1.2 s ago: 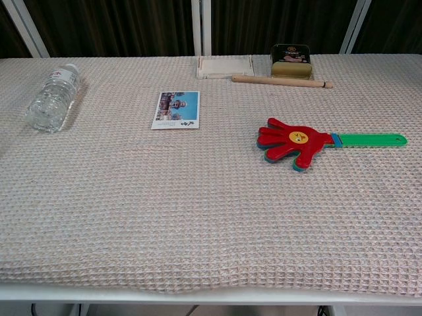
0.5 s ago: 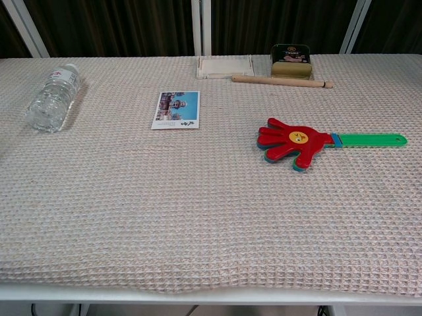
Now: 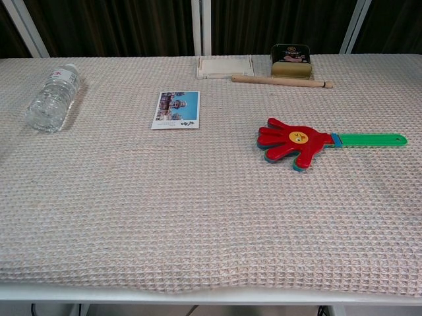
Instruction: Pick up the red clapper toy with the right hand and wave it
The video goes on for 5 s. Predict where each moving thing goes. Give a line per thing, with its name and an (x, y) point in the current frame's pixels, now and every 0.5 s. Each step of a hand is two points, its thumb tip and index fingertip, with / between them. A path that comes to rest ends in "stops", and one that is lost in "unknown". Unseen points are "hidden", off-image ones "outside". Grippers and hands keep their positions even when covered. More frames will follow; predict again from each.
red hand-shaped clapper toy: (318, 142) (318, 142) (318, 142) (316, 142) (316, 141) (316, 135) (311, 114) (314, 72) (319, 28) hidden (344, 53)
right robot hand: outside (366, 138)/(341, 82) (334, 150)/(311, 105) (322, 149)/(307, 124) (323, 146)/(313, 127) (325, 140)/(318, 123) (318, 118)/(315, 101) (320, 80)/(322, 61) (323, 41)/(328, 18) outside (356, 59)/(356, 39)

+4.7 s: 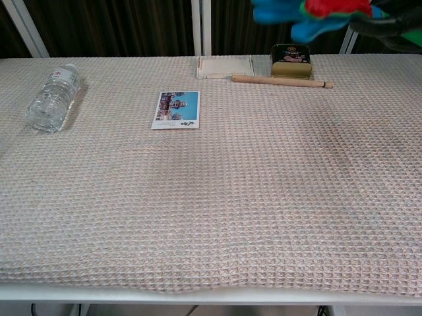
red hand-shaped clapper toy: (343, 9) (345, 82) hidden hidden (345, 69) hidden hidden (347, 16) (327, 41) (284, 96) (271, 138)
right robot hand: (351, 23)/(357, 0) (359, 83)/(356, 65) (389, 19)/(392, 0) (396, 7)/(400, 0) (361, 69)/(357, 49) outside outside (365, 29)/(368, 7) (337, 55)/(339, 35) (291, 103)/(293, 85) (291, 142)/(275, 109)

